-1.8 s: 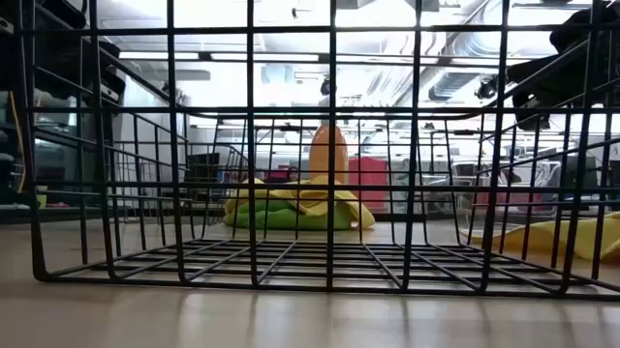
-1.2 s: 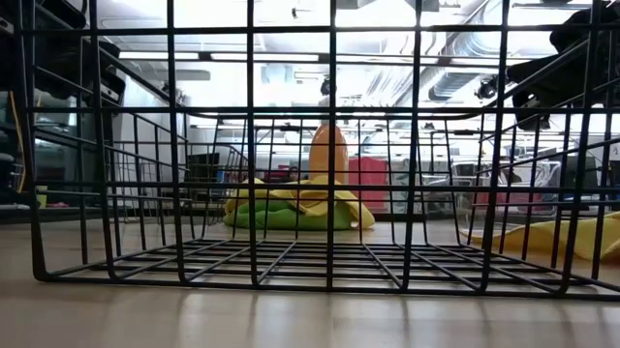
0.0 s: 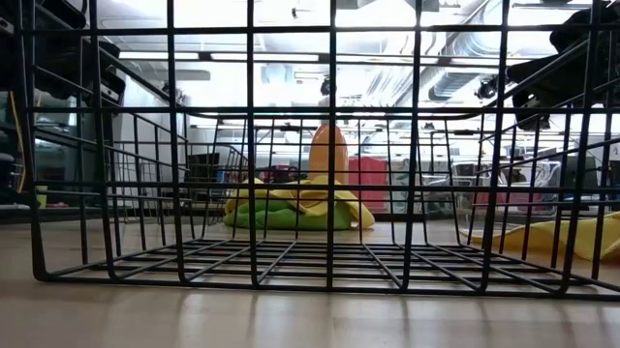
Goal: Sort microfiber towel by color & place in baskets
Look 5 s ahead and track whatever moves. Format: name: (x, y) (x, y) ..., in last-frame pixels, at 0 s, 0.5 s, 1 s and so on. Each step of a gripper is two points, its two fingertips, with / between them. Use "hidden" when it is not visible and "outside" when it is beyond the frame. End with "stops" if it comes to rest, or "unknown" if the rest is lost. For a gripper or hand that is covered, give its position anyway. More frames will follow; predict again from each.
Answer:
robot's right gripper: (507, 75)/(507, 75) (507, 75)/(507, 75) (507, 75)/(507, 75) (498, 81)/(498, 81) (496, 44)/(496, 44) outside (500, 28)/(501, 33) outside outside outside outside

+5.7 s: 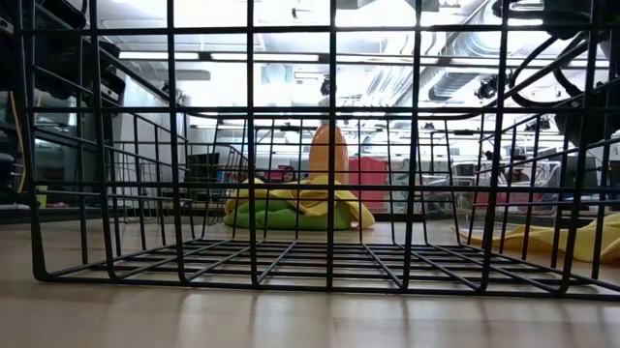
yellow microfiber towel: (575, 239) (551, 182) (526, 126) (503, 108) (481, 149) (469, 150) (479, 181) (485, 191) (489, 193) stops
robot's right gripper: outside outside outside (468, 62)/(468, 62) (466, 108)/(466, 108) (463, 82)/(463, 82) (483, 139)/(483, 139) (489, 151)/(489, 151) (477, 176)/(479, 176) (456, 119)/(479, 128) (404, 91)/(423, 124)

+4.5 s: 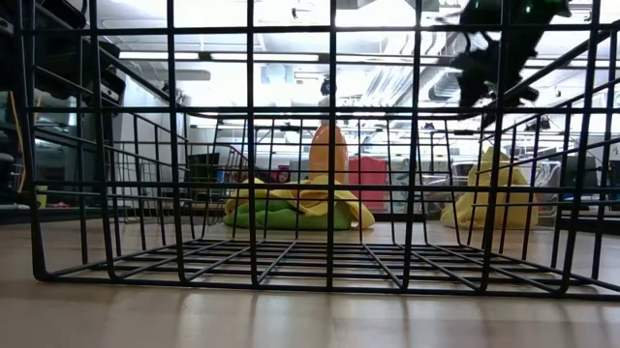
yellow microfiber towel: (492, 195) (492, 195) (492, 195) (492, 195) (492, 195) (492, 195) (492, 199) (492, 203) (491, 207) (490, 211) (490, 213)
yellow microfiber towel: (302, 199) (302, 199) (302, 198) (303, 193) (326, 132) (417, 90) (467, 123) (473, 154) (484, 170) (495, 186) (493, 194)
robot's right gripper: (456, 119)/(479, 128) (404, 91)/(423, 124) (337, 153)/(365, 170) (318, 189)/(334, 194) (342, 62)/(343, 62) (433, 5)/(433, 5) (447, 61)/(447, 61) (498, 111)/(498, 111) (472, 174)/(472, 174) (476, 199)/(476, 199) (474, 226)/(474, 226)

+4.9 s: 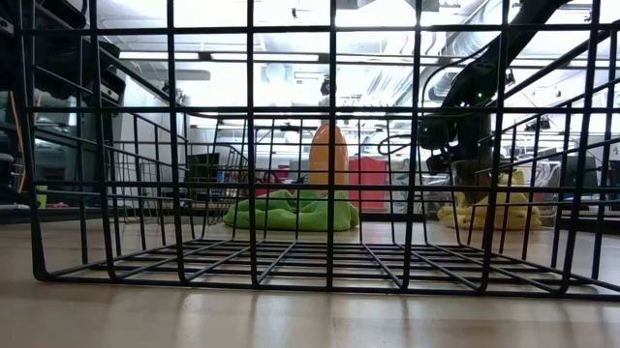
orange microfiber towel: hidden hidden hidden hidden hidden hidden hidden hidden (538, 77) hidden (368, 121)
robot's right gripper: (473, 224)/(473, 224) (477, 223)/(476, 223) (458, 177)/(457, 181) (416, 119)/(425, 137) (506, 21)/(490, 79) outside outside outside outside outside outside

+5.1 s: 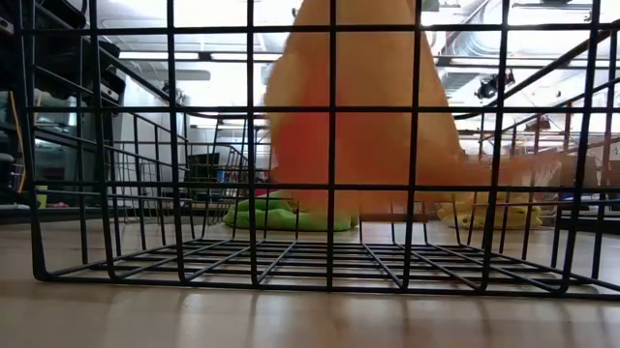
orange microfiber towel: (368, 121) (363, 182) (341, 201) (349, 212) stops
robot's left gripper: (115, 52)/(115, 52) (115, 52)/(115, 52) (115, 52)/(115, 52) (115, 52)/(115, 52) (115, 52)/(115, 52) outside outside outside outside outside outside
robot's right gripper: outside (353, 2)/(353, 2) (275, 76)/(275, 76) (340, 107)/(330, 125) outside/(327, 43) outside/(418, 13) (450, 15)/(468, 28) (467, 62)/(489, 97) (473, 89)/(492, 120) (470, 86)/(492, 119) (463, 84)/(484, 116)

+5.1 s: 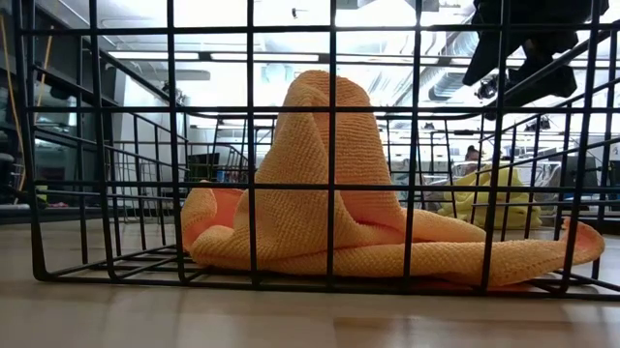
orange microfiber towel: (349, 207) (349, 207) (349, 207) (349, 207) (349, 211) (350, 217) stops
orange microfiber towel: hidden hidden hidden (285, 21) (295, 50) (308, 87) (316, 116) (334, 139) stops
robot's left gripper: outside outside outside outside outside outside (263, 7)/outside outside outside outside outside
robot's right gripper: (464, 84)/(485, 116) (465, 85)/(486, 117) (461, 86)/(482, 116) (456, 86)/(478, 114) (460, 90)/(482, 117) (459, 87)/(480, 115) (452, 77)/(472, 109) stops

